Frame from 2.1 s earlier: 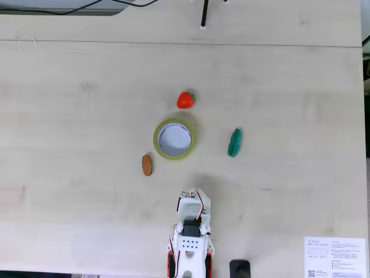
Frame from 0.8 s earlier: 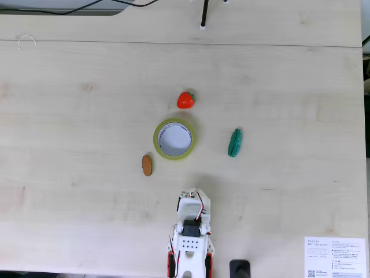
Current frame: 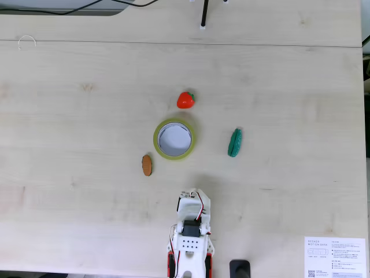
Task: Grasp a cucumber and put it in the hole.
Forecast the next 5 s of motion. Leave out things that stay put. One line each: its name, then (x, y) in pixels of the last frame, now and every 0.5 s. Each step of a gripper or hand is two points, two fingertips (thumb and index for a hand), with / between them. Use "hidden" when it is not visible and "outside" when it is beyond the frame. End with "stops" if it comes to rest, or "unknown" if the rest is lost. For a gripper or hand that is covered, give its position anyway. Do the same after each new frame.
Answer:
gripper: (200, 191)/(200, 191) (200, 191)/(200, 191) (200, 191)/(200, 191) (200, 191)/(200, 191) (200, 191)/(200, 191) (200, 191)/(200, 191) (200, 191)/(200, 191) (200, 191)/(200, 191) (200, 191)/(200, 191) (205, 181)/(202, 179) (238, 158)/(221, 149)

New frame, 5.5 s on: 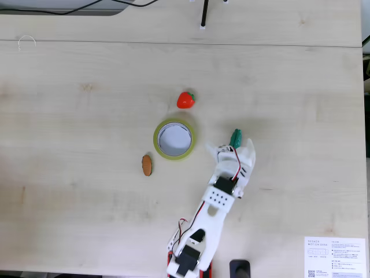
green toy cucumber: (235, 142) (235, 142) (235, 142) (235, 142) (235, 144) (236, 149) hidden hidden hidden (238, 162) (237, 164)
gripper: (248, 139)/(220, 133) (249, 139)/(219, 138) (249, 137)/(219, 136) (250, 139)/(222, 138) (250, 138)/(236, 138) (246, 144)/(243, 144) (247, 143)/(246, 143) (252, 135)/(244, 135) (253, 150)/(231, 153) (251, 158)/(232, 160) (246, 165)/(237, 166)

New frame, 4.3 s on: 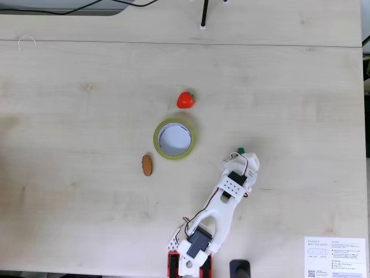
green toy cucumber: (238, 162) (238, 163) (237, 164) (236, 161) (234, 159) (229, 155) (208, 147) (187, 139) (175, 135) (176, 137) (177, 139)
gripper: (251, 155)/(231, 158) (248, 162)/(235, 164) (244, 168)/(239, 169) (244, 170)/(240, 171) (247, 169)/(242, 169) (233, 151)/(229, 151) (197, 142)/(192, 143) (179, 136)/(175, 136) (178, 128)/(173, 128) (177, 126)/(157, 126) (179, 126)/(151, 126)

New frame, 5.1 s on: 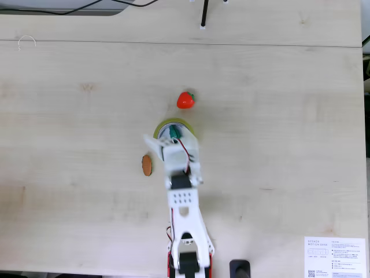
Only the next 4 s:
brown oval toy bread: (147, 165) (147, 165) (147, 165) (147, 165) (147, 165) (151, 166) (157, 167) (161, 107) hidden
human hand: outside outside outside outside outside outside (150, 168)/(160, 159) (156, 110)/(165, 101) outside
gripper: (182, 127)/(155, 127) (202, 146)/(178, 141) (205, 161)/(186, 156) (204, 177)/(190, 173) (203, 183)/(198, 181) (201, 191)/(201, 191) stops

